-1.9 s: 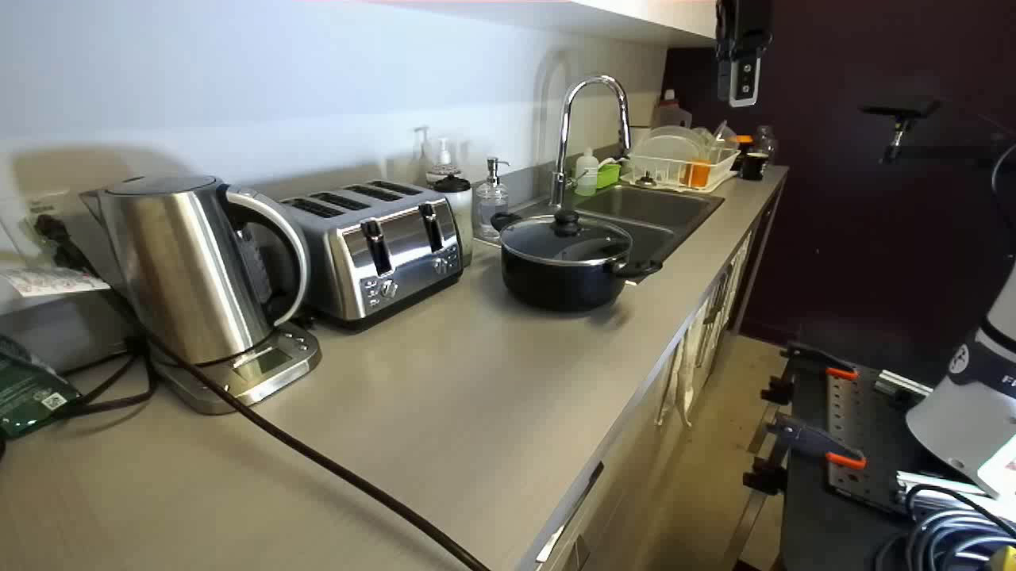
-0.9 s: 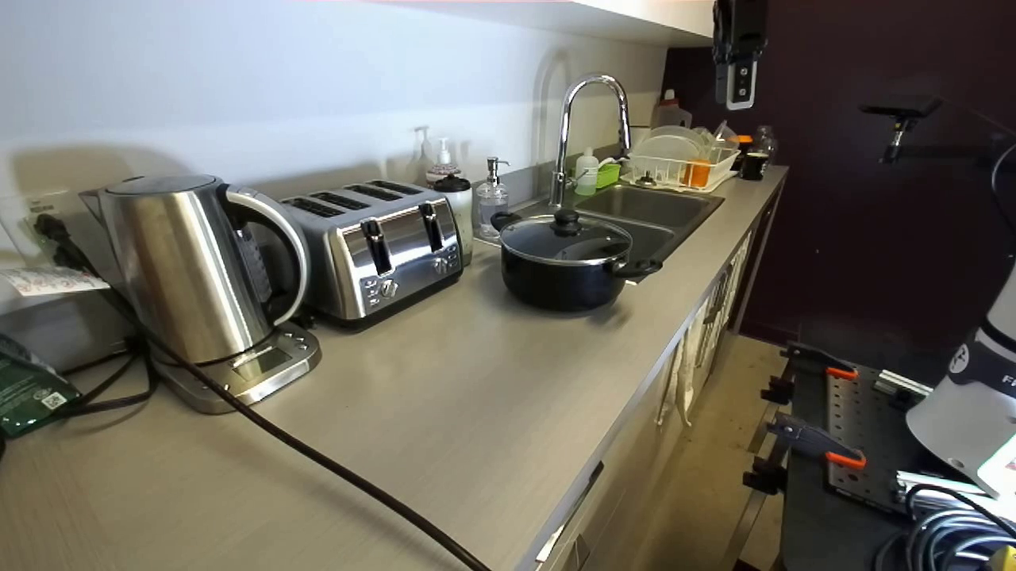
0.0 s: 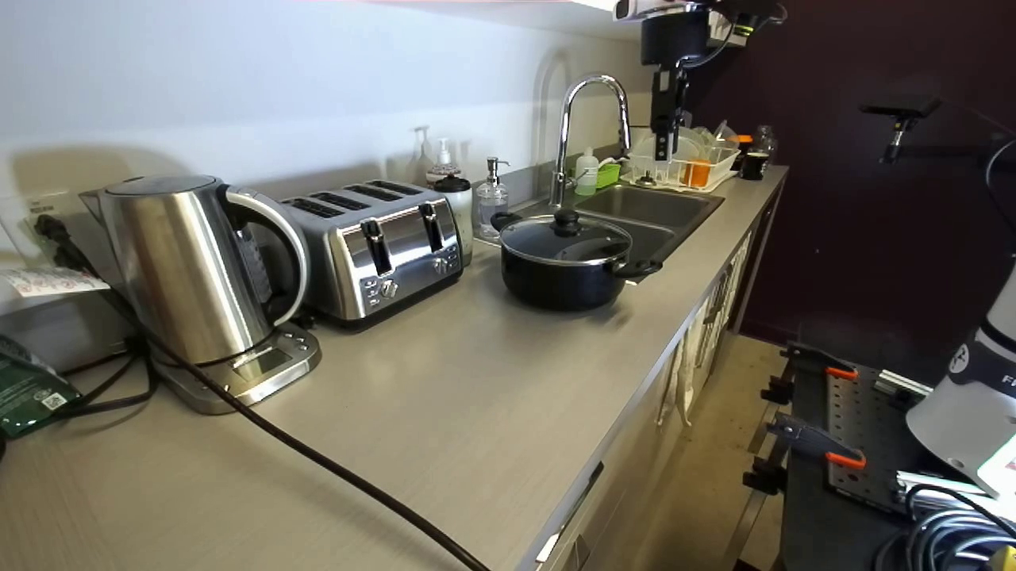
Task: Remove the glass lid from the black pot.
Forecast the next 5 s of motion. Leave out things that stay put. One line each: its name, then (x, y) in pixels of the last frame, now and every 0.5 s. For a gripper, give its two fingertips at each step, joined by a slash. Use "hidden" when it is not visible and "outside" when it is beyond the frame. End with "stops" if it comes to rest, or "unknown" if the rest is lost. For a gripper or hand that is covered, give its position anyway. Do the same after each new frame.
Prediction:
gripper: (667, 153)/(659, 166) (646, 179)/(632, 191) (621, 194)/(604, 207) (602, 205)/(586, 220) (593, 215)/(581, 229) (586, 214)/(574, 228) (584, 218)/(572, 231) (578, 220)/(566, 233) (574, 218)/(561, 232) (571, 218)/(559, 232) (560, 216)/(552, 224)

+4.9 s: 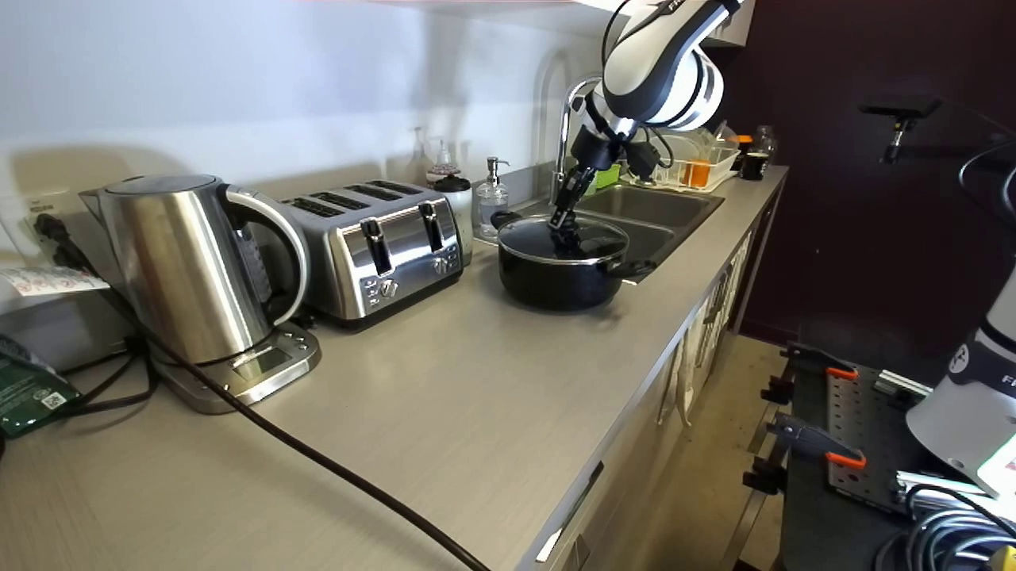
glass lid with black knob: (564, 238) (564, 238) (564, 238) (560, 234) (559, 227) (562, 242) (559, 263) (555, 289) (556, 320) (555, 342) (551, 355)
gripper: (562, 217)/(553, 227) (559, 216)/(552, 224) (559, 217)/(552, 224) (556, 212)/(549, 218) (558, 204)/(552, 210) (560, 217)/(556, 225) (548, 229)/(547, 239) (540, 257)/(544, 271) (535, 285)/(545, 304) (543, 313)/(553, 333) (540, 327)/(547, 346)

